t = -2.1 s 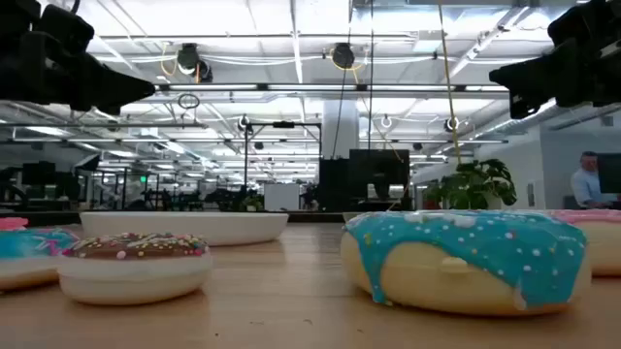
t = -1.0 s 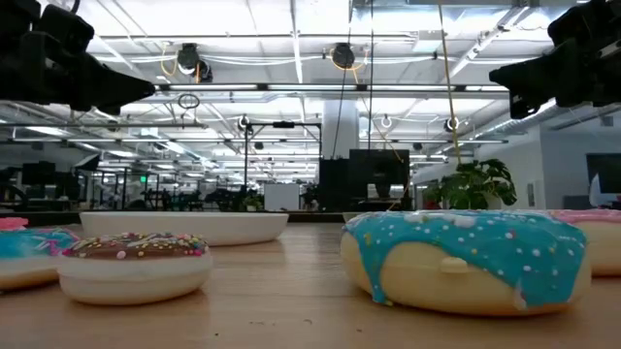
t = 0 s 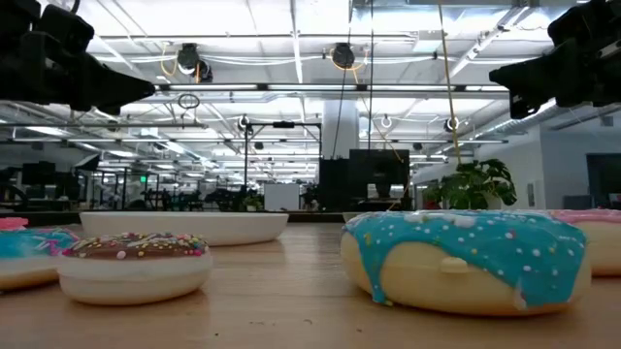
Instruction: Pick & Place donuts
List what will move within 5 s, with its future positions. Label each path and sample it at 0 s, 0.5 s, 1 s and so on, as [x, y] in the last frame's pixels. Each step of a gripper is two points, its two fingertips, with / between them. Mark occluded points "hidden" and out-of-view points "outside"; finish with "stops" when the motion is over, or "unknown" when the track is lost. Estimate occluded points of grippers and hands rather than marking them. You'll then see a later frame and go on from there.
robot's left gripper: [157, 88]/[154, 86] [157, 88]/[154, 86] [157, 88]/[154, 86] [157, 88]/[154, 86] [157, 88]/[154, 86] [157, 86]/[155, 83] [155, 47]/[152, 43] [157, 56]/[154, 51] [163, 52]/[159, 45] outside [198, 77]/[142, 18]
robot's right gripper: [499, 84]/[499, 84] [499, 84]/[499, 84] [499, 84]/[499, 84] [499, 84]/[499, 84] [499, 84]/[499, 84] [499, 84]/[499, 84] [492, 74]/[492, 74] stops

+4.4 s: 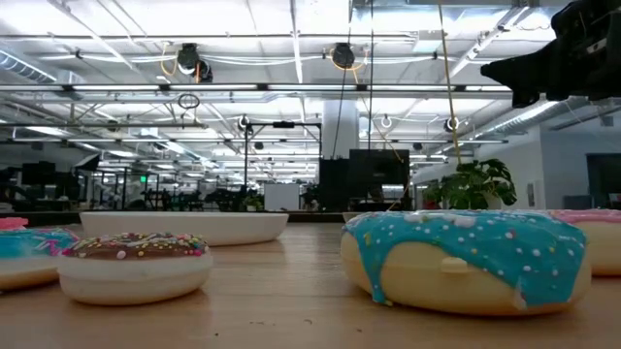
chocolate sprinkled donut: [135, 269] [135, 269] [135, 269] [143, 268] [153, 267] [146, 273] [140, 277] hidden hidden hidden hidden
robot's left gripper: outside [208, 29]/outside [171, 120]/[54, 56] [163, 191]/[21, 176] [171, 247]/[54, 278] [171, 282]/[65, 326] [139, 249]/[127, 252] [220, 49]/[218, 49] [225, 197]/[223, 198] [216, 227]/[215, 229] [219, 217]/[213, 222]

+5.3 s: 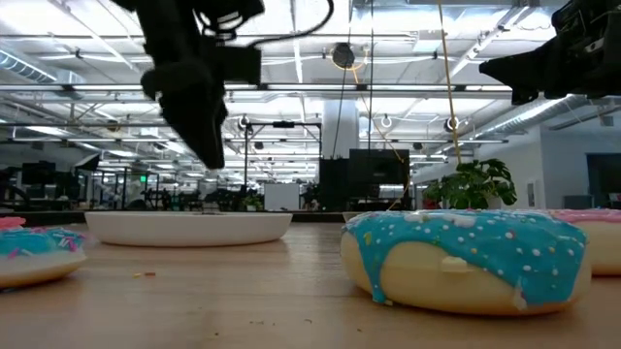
small bright pink donut: [4, 237] [4, 237] [4, 234] [4, 233] [2, 235] [1, 236] [0, 237] [14, 220] [86, 160] [183, 181] [144, 221]
robot's left gripper: [227, 168]/[222, 168] [196, 75]/[186, 64] [51, 144]/outside [24, 242]/outside [43, 186]/outside [33, 216]/outside [29, 256]/outside outside [121, 128]/[116, 127] [181, 193]/[178, 194] [153, 227]/[141, 231]

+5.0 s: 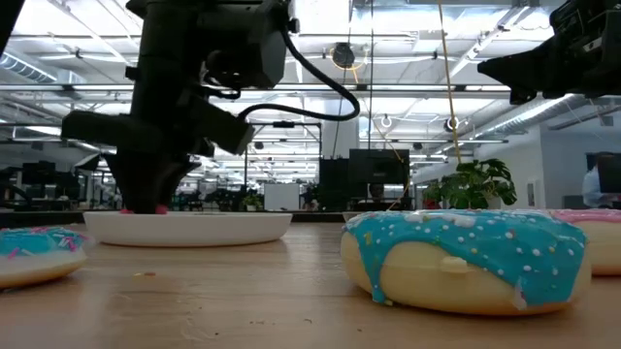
small bright pink donut: [144, 221] [150, 209] [154, 199] [152, 199] [149, 201] [172, 204] [172, 203] [193, 140] [189, 172] [198, 175] [224, 206]
robot's left gripper: [153, 227]/[141, 231] [181, 191]/[150, 199] [166, 197]/[147, 201] [165, 198]/[148, 203] [181, 193]/[146, 207] [182, 195]/[171, 207] [178, 192]/[170, 206] [183, 141]/[193, 142] [177, 170]/[187, 173] [187, 175]/[200, 176] [198, 175]/[213, 171]
robot's right gripper: [485, 73]/[485, 73] [485, 72]/[485, 72] [485, 73]/[485, 73] [485, 73]/[485, 73] [486, 73]/[486, 73] [472, 59]/[472, 59] [386, 35]/[386, 35] [315, 68]/[315, 68] [279, 106]/[279, 106] [246, 135]/[246, 135] [247, 154]/[247, 154]

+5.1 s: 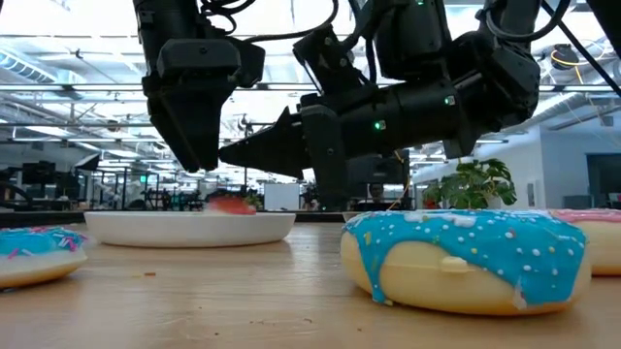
small bright pink donut: [229, 212] [226, 217] [223, 221] stops
small pale pink donut: hidden hidden hidden hidden hidden hidden hidden hidden [17, 91] [121, 156] [155, 201]
robot's left gripper: [198, 175]/[213, 172] [170, 143]/[172, 138] [128, 120]/[97, 85] outside outside outside outside outside outside [154, 166]/[152, 166] [141, 216]/[131, 217]
robot's right gripper: [247, 154]/[247, 154] [288, 92]/[288, 92] [443, 3]/[443, 3] [463, 9]/[463, 9] stops

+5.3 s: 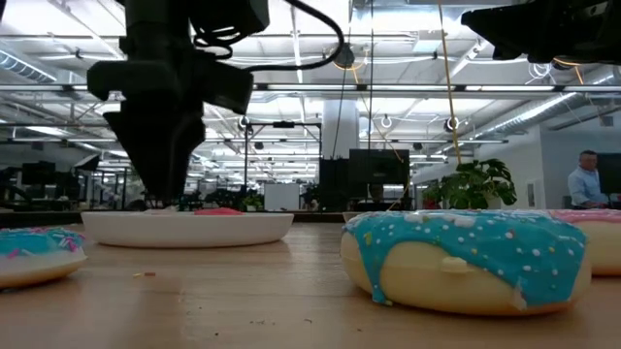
robot's left gripper: [176, 201]/[159, 201] [176, 158]/[157, 144] [134, 99]/[112, 84] [116, 58]/[112, 55] [165, 59]/[162, 57] [159, 36]/[155, 33] [80, 100]/[32, 70] [103, 181]/[15, 159] [90, 222]/[14, 223] [80, 273]/outside [58, 257]/[49, 258]
robot's right gripper: [465, 7]/[465, 7] [465, 8]/[465, 8] outside outside [529, 13]/[529, 13] [533, 8]/[533, 8] [533, 17]/[533, 17] stops

